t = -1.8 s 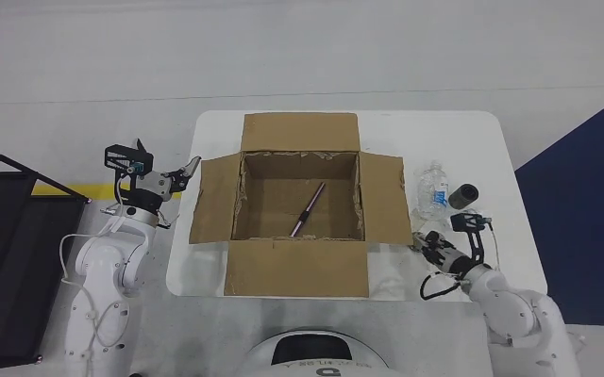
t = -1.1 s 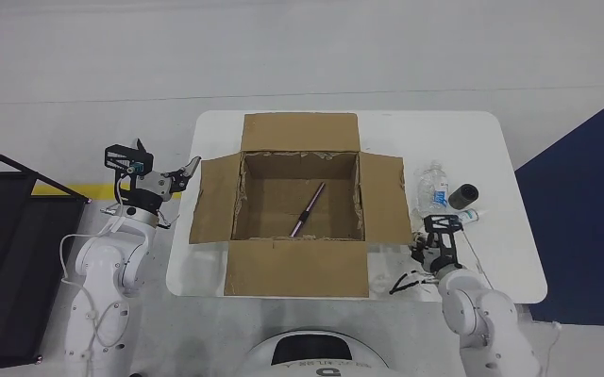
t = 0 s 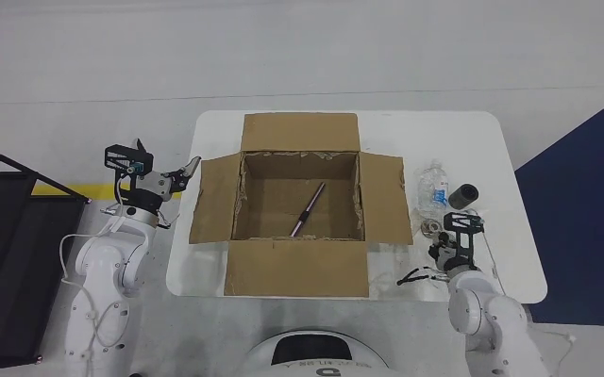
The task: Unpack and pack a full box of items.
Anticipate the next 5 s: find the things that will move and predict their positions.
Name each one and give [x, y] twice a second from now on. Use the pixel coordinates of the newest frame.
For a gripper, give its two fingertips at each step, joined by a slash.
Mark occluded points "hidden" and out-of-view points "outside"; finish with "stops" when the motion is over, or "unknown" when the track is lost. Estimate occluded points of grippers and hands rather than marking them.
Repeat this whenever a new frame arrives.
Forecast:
robot's right gripper: [437, 235]/[438, 236] [420, 217]/[447, 223] [421, 216]/[447, 222] [417, 216]/[444, 221] [419, 220]/[447, 224] [420, 221]/[443, 224] [434, 227]/[438, 228] [440, 225]/[444, 226] [439, 219]/[442, 221] [442, 219]/[443, 220] [438, 219]/[437, 221]

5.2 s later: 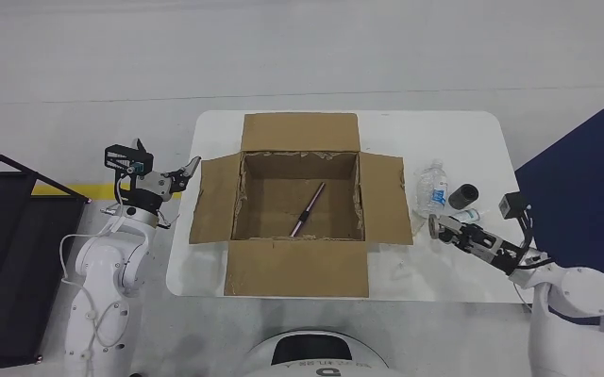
metal flange ring: [433, 226] [372, 204] [309, 200] [313, 205] [318, 209] [322, 213] [322, 213] [322, 213] [322, 213] [322, 213] hidden
small white spray bottle: [464, 218] hidden [464, 218] [464, 218] [464, 218] hidden [462, 220] [458, 216] [454, 211] [450, 205] [370, 205]
robot's right gripper: [437, 219]/[437, 221] [375, 196]/[375, 197] [310, 193]/[314, 193] [320, 198]/[324, 198] [303, 200]/[329, 196] [401, 170]/[420, 181] [465, 202]/[477, 225] [461, 208]/[476, 229] [464, 215]/[473, 228] [446, 186]/[447, 193] [316, 194]/[324, 197]

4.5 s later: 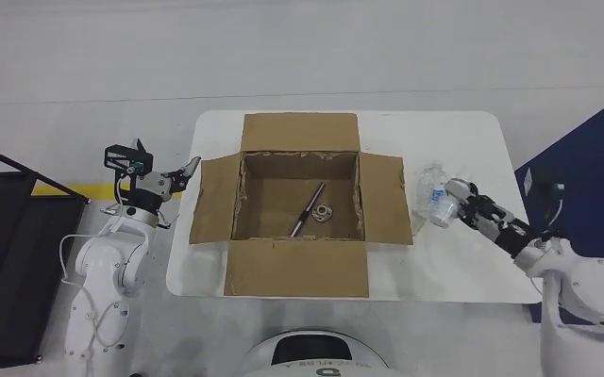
small white spray bottle: [450, 205] [370, 205] [291, 205] [288, 200] [296, 205] stops
black cylinder: hidden hidden [463, 194] [463, 194] [463, 194] [463, 194] [463, 194] [463, 194] [466, 190] [451, 180] [357, 199]
robot's right gripper: [446, 186]/[447, 193] [316, 194]/[324, 197] [284, 202]/[295, 205] [283, 191]/[303, 198] [320, 194]/[338, 202] [476, 183]/[488, 220] [469, 190]/[482, 212] [468, 190]/[481, 209] [474, 202]/[475, 203] [461, 181]/[461, 182] [356, 198]/[357, 198]

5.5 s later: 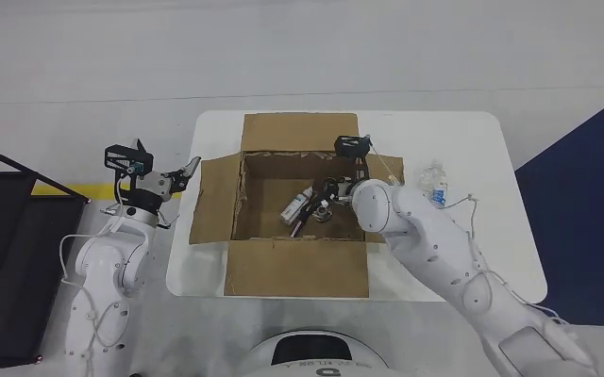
cardboard box: [299, 202] [304, 201] [314, 202] [320, 204] [320, 204] [320, 204] [316, 204] [296, 207] stops
metal flange ring: [322, 213] [326, 212] [335, 215] [341, 217] [341, 217] [342, 217] [342, 217] [324, 221] stops
small white spray bottle: [296, 205] [301, 205] [311, 204] [318, 204] [319, 205] [321, 206] [320, 206] [302, 210] stops
black cylinder: [332, 189] hidden hidden hidden hidden [361, 205] [361, 205] [341, 207] stops
purple metal rod: [308, 209] [312, 209] [323, 209] [329, 210] [329, 211] [329, 211] [329, 211] [311, 215] stops
robot's right gripper: [335, 185]/[335, 185] [341, 184]/[342, 184] [349, 189]/[349, 189] [352, 201]/[366, 198] [363, 169]/[377, 173] [425, 171]/[457, 209] [377, 172]/[421, 199] [371, 172]/[417, 199] [415, 181]/[458, 214] [413, 177]/[456, 207] [421, 188]/[444, 204]

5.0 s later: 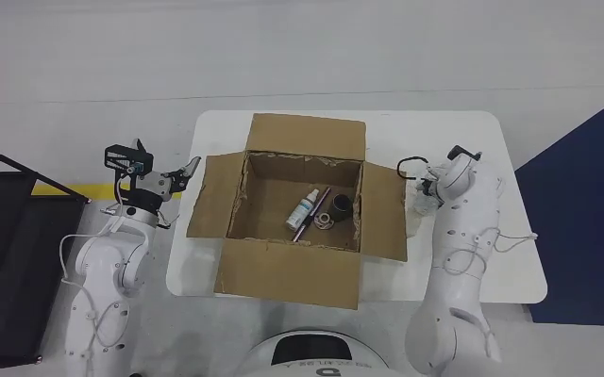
clear water bottle: [429, 189] [455, 178] [387, 173] [319, 191] [290, 204] [288, 203] [282, 206] [280, 207] stops
robot's right gripper: [421, 188]/[444, 204] [445, 170]/[453, 191] [399, 169]/[402, 182] [293, 206]/[313, 211] [276, 204]/[299, 210] [272, 199]/[303, 209] [316, 187]/[356, 198] [415, 169]/[427, 197] [410, 172]/[409, 200] [430, 154]/[401, 192] [390, 160]/[366, 193]

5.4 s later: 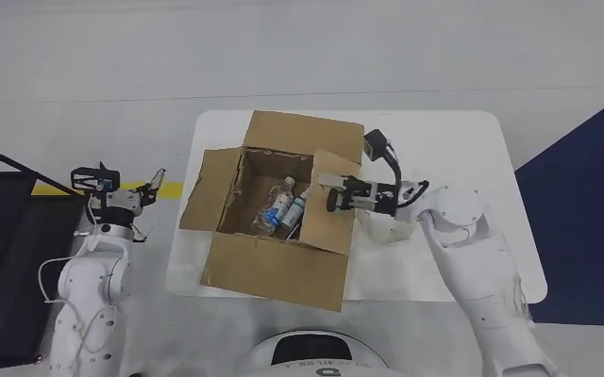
robot's left gripper: [96, 165]/[165, 171] [130, 188]/[185, 201] [131, 187]/[184, 202] [146, 182]/[196, 200] [131, 160]/[181, 178] [138, 181]/[189, 201] [160, 174]/[203, 196] [190, 155]/[228, 192] [210, 156]/[248, 199] [204, 152]/[247, 192] [204, 152]/[247, 192]
robot's right gripper: [316, 177]/[324, 197] [297, 183]/[317, 200] [289, 187]/[319, 204] [306, 173]/[323, 190] [306, 173]/[323, 190] [306, 173]/[323, 190] [306, 173]/[323, 190] [306, 173]/[323, 190] [306, 173]/[323, 190] [395, 113]/[385, 150] [369, 106]/[370, 145]

